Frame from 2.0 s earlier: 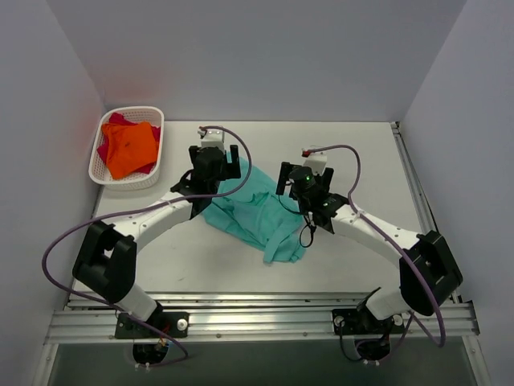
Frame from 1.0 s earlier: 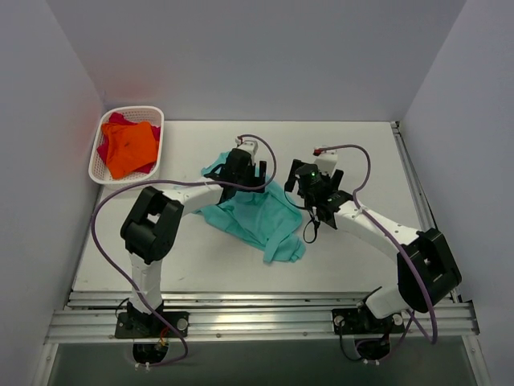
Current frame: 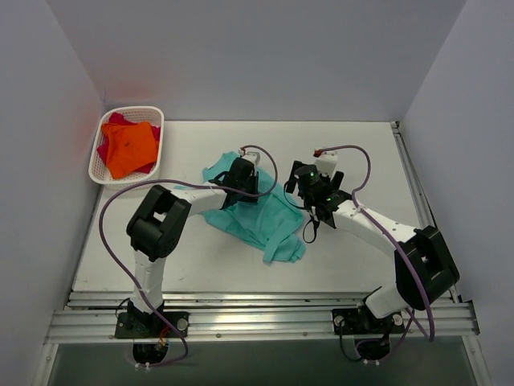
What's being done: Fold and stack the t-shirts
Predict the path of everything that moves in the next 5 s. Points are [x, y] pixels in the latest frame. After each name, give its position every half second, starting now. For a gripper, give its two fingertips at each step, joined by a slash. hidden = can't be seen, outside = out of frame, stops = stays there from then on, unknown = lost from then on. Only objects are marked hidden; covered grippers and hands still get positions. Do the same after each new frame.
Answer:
teal t-shirt: [248, 207] [248, 206] [247, 206] [247, 205] [247, 204] [246, 203] [242, 205] [255, 192] [276, 210] [280, 231] [273, 216]
robot's left gripper: [254, 195]/[258, 196] [260, 185]/[260, 185] [258, 187]/[258, 187] [256, 186]/[256, 186] [257, 185]/[257, 185] [257, 184]/[257, 184] [233, 156]/[233, 156] [191, 143]/[191, 143] [166, 144]/[166, 144] [231, 152]/[231, 152] [220, 140]/[239, 140]
robot's right gripper: [296, 181]/[324, 188] [273, 186]/[303, 190] [251, 224]/[279, 222] [261, 243]/[284, 244] [257, 249]/[276, 250] [268, 250]/[270, 250] [282, 195]/[284, 195] [330, 165]/[332, 165] [399, 136]/[401, 135] [356, 157]/[358, 158] [337, 133]/[361, 142]

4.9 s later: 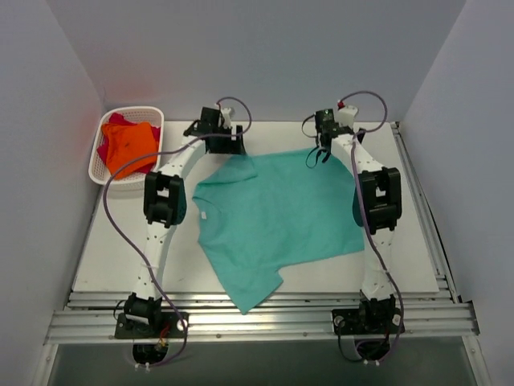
robot's left gripper: [225, 151]/[244, 151] [191, 107]/[215, 107] [238, 171]/[258, 183] [232, 157]/[253, 168] [231, 162]/[251, 173] [235, 165]/[249, 172] [242, 167]/[242, 167] [227, 149]/[227, 149] [178, 123]/[200, 125] [184, 144]/[208, 145] [195, 157]/[214, 156]
robot's right gripper: [333, 145]/[358, 153] [349, 133]/[374, 145] [346, 142]/[372, 154] [344, 141]/[370, 153] [346, 141]/[372, 153] [345, 143]/[370, 156] [345, 145]/[370, 157] [344, 147]/[369, 158] [343, 147]/[367, 158] [345, 150]/[369, 161] [348, 150]/[372, 162]

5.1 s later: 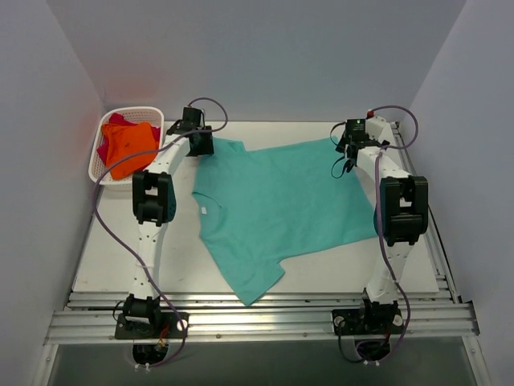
teal t-shirt: [275, 208] [275, 208] [272, 202] [268, 195] [267, 193] stops
robot's left gripper: [198, 155]/[211, 153] [206, 156]/[206, 156] [204, 146]/[204, 146] [195, 125]/[213, 121] [169, 115]/[193, 110] [190, 169]/[216, 164] [203, 249]/[226, 242] [208, 275]/[229, 267] [222, 273]/[237, 266] [224, 272]/[224, 272] [202, 243]/[202, 243]
robot's right gripper: [349, 149]/[373, 161] [350, 149]/[374, 161] [350, 149]/[374, 162] [350, 153]/[373, 165] [352, 154]/[375, 167] [312, 130]/[342, 142] [347, 176]/[377, 196] [350, 181]/[380, 201] [349, 181]/[379, 200] [346, 180]/[375, 199] [334, 202]/[359, 219]

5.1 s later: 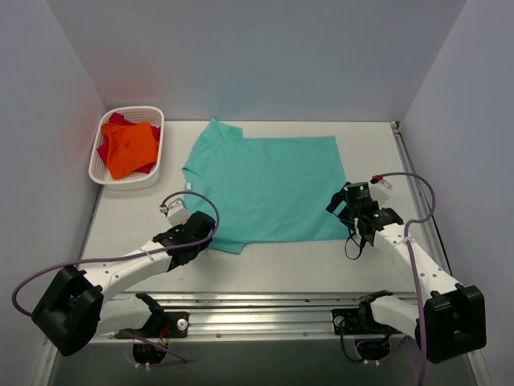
teal t-shirt: [264, 189] [264, 189] [264, 188] [265, 188] [267, 186] [267, 181] [265, 174] stops
robot's left gripper: [202, 238]/[202, 238] [200, 237]/[200, 237] [198, 236]/[198, 236] [198, 238]/[198, 238] [196, 231]/[196, 231] [200, 210]/[200, 210] [197, 190]/[197, 190] [199, 176]/[216, 166] [175, 156]/[195, 143] [170, 171]/[189, 158] [169, 172]/[188, 159]
robot's right gripper: [333, 208]/[357, 226] [330, 229]/[352, 248] [335, 225]/[352, 241] [344, 234]/[345, 235] [350, 224]/[351, 226] [349, 208]/[350, 209] [345, 188]/[346, 190] [330, 178]/[350, 194] [307, 147]/[328, 160] [232, 184]/[234, 184] [229, 190]/[230, 190]

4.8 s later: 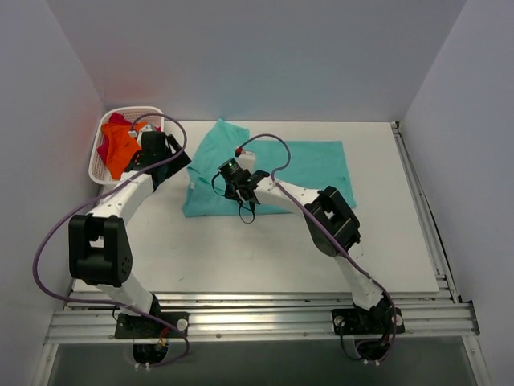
robot's left gripper: [168, 173]/[187, 159] [170, 173]/[188, 160] [170, 172]/[188, 160] [170, 173]/[188, 160] [170, 176]/[188, 163] [171, 179]/[189, 166] [175, 183]/[191, 171] [200, 176]/[200, 175] [210, 187]/[210, 187] stops
robot's right gripper: [231, 194]/[232, 194] [229, 194]/[230, 194] [231, 194]/[232, 194] [235, 187]/[237, 187] [256, 137]/[270, 144] [226, 149]/[253, 155] [227, 182]/[235, 183] [221, 180]/[226, 181] stops

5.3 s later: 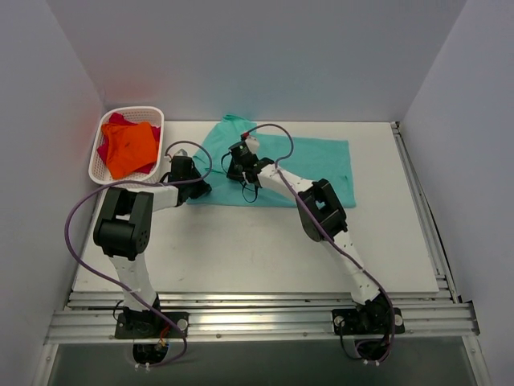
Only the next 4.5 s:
teal t-shirt: [270, 167] [268, 167] [263, 168] [256, 170] [256, 170] [256, 170] [256, 170] [256, 170] [258, 179] [261, 201]
robot's left gripper: [209, 188]/[209, 188] [209, 187]/[209, 187] [200, 188]/[209, 182] [176, 169]/[194, 159] [178, 221]/[194, 208] [180, 228]/[194, 215] [177, 211]/[187, 197] [184, 200]/[184, 200] [182, 209]/[182, 209] [183, 225]/[183, 225]
robot's right gripper: [229, 174]/[230, 175] [237, 158]/[241, 160] [246, 119]/[273, 126] [299, 149]/[325, 162] [313, 196]/[337, 212] [316, 206]/[337, 223] [320, 196]/[335, 211] [325, 202]/[327, 203] [331, 212]/[332, 214] [342, 226]/[343, 227]

